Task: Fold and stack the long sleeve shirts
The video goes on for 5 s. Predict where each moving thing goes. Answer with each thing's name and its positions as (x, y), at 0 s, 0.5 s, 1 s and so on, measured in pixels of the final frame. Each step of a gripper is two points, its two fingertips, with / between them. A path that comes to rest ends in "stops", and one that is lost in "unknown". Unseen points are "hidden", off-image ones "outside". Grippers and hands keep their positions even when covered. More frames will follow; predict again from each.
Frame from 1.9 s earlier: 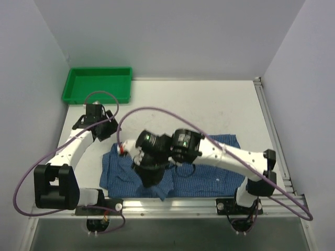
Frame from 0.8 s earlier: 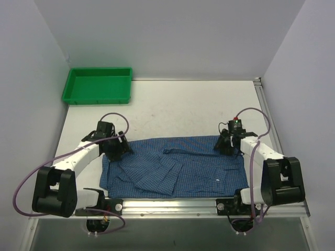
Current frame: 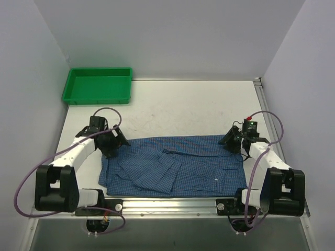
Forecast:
blue checked long sleeve shirt: (173, 167) (173, 167) (171, 158) (170, 158) (169, 158) stops
robot's left gripper: (118, 154)/(131, 145) (126, 159)/(138, 152) (124, 150)/(136, 142) (121, 134)/(133, 128) (126, 134)/(134, 130) (123, 134)/(132, 129) (106, 124)/(122, 117) (101, 139)/(118, 134) stops
robot's right gripper: (219, 143)/(223, 146) (216, 143)/(220, 146) (222, 127)/(225, 131) (189, 126)/(193, 126) (172, 143)/(174, 143) (175, 151)/(177, 151) (168, 149)/(175, 144) (160, 152)/(166, 148) (157, 154)/(162, 150) (158, 156)/(158, 156) (135, 168)/(135, 168)

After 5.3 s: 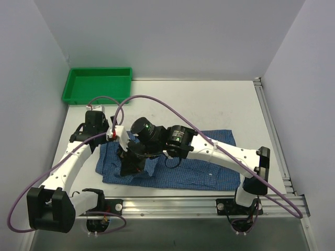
robot's left gripper: (104, 139)/(121, 134) (107, 139)/(123, 135) (116, 141)/(132, 138) (120, 145)/(135, 140) (120, 154)/(133, 146) (118, 157)/(128, 150) (120, 156)/(129, 148) (123, 155)/(128, 151) (123, 155)/(128, 151) (124, 154)/(127, 152) (125, 153)/(125, 153)
robot's right gripper: (120, 173)/(120, 173) (156, 135)/(156, 135) (192, 142)/(192, 142) (193, 130)/(193, 130) (194, 129)/(194, 129) (198, 133)/(200, 133) (173, 146)/(180, 142) (151, 168)/(155, 163) (151, 164)/(154, 161) (153, 164)/(154, 162) (155, 163)/(155, 163)

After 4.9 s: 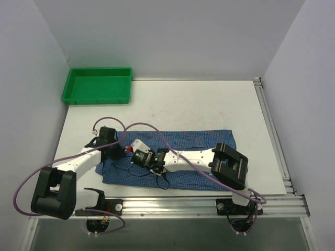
blue checked long sleeve shirt: (169, 160) (169, 160) (169, 160) (169, 160) (169, 160) (169, 159) (169, 159) (169, 159) (169, 159) (174, 159) (182, 164)
robot's left gripper: (125, 154)/(125, 154) (123, 152)/(123, 152) (114, 147)/(126, 137) (122, 151)/(134, 143) (119, 152)/(129, 142) (115, 137)/(125, 130) (117, 134)/(123, 130) (109, 138)/(120, 129) (119, 143)/(132, 135) (131, 133)/(145, 129) (157, 107)/(172, 106)
robot's right gripper: (154, 163)/(154, 163) (160, 166)/(160, 166) (162, 164)/(167, 158) (194, 145)/(200, 146) (211, 142)/(216, 145) (187, 149)/(194, 148) (188, 144)/(194, 144) (199, 145)/(205, 145) (190, 158)/(197, 156) (188, 177)/(194, 174) (167, 173)/(173, 170)

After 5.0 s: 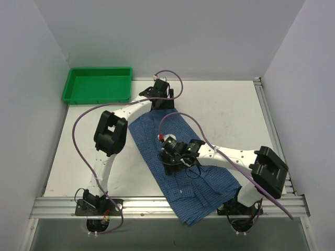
blue checked long sleeve shirt: (182, 164) (182, 161) (181, 153) (180, 143) (178, 139) (178, 136) (179, 136) (179, 135) (178, 137) (179, 123) (179, 114)
robot's left gripper: (157, 107)/(172, 106) (139, 121)/(156, 116) (149, 139)/(164, 137) (162, 115)/(177, 114) (142, 136)/(157, 132) (138, 166)/(152, 162) (145, 172)/(159, 167) (148, 175)/(161, 171) (151, 181)/(152, 181) (157, 156)/(158, 155) (157, 122)/(158, 121)
robot's right gripper: (167, 173)/(173, 170) (200, 157)/(207, 156) (198, 171)/(205, 171) (184, 163)/(190, 163) (196, 157)/(202, 157) (196, 155)/(201, 156) (204, 158)/(212, 161) (205, 172)/(213, 176) (204, 182)/(204, 182) (204, 153)/(204, 153) (206, 124)/(206, 124)

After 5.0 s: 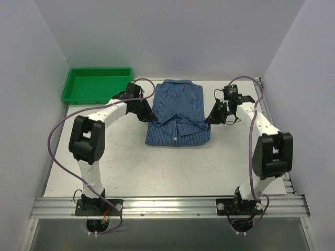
blue checked long sleeve shirt: (178, 113) (178, 112) (178, 112) (178, 112) (178, 112) (178, 109) (178, 109) (178, 109) (178, 109) (177, 113) (173, 131)
robot's left gripper: (157, 120)/(158, 120) (155, 118)/(160, 114) (146, 103)/(158, 94) (120, 119)/(137, 115) (116, 125)/(133, 122) (116, 125)/(133, 122) (115, 125)/(133, 122) (136, 135)/(151, 130) (149, 134)/(161, 128) (154, 137)/(156, 136) (135, 170)/(145, 166)
robot's right gripper: (205, 122)/(205, 122) (201, 115)/(202, 115) (202, 103)/(210, 106) (189, 132)/(194, 132) (183, 119)/(188, 119) (184, 99)/(190, 99) (180, 110)/(187, 110) (200, 126)/(205, 128) (205, 131)/(211, 136) (205, 137)/(205, 137) (201, 167)/(206, 169)

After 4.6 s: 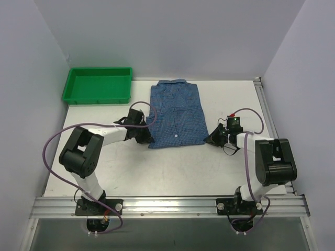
blue checked long sleeve shirt: (176, 115) (172, 137) stops
robot's left gripper: (152, 142)/(154, 141) (132, 169)/(145, 164) (149, 139)/(162, 137) (161, 140)/(173, 140) (163, 143)/(172, 144) (166, 142)/(168, 143) (165, 140)/(168, 141) (164, 133)/(177, 136) (170, 139)/(176, 140) (178, 133)/(184, 134) (149, 137)/(154, 136)
robot's right gripper: (205, 141)/(205, 141) (202, 165)/(209, 167) (187, 133)/(189, 134) (172, 132)/(173, 133) (171, 135)/(172, 135) (171, 136)/(172, 136) (171, 136)/(173, 136) (186, 123)/(190, 125) (188, 131)/(191, 134) (191, 131)/(194, 134) (162, 148)/(166, 149)

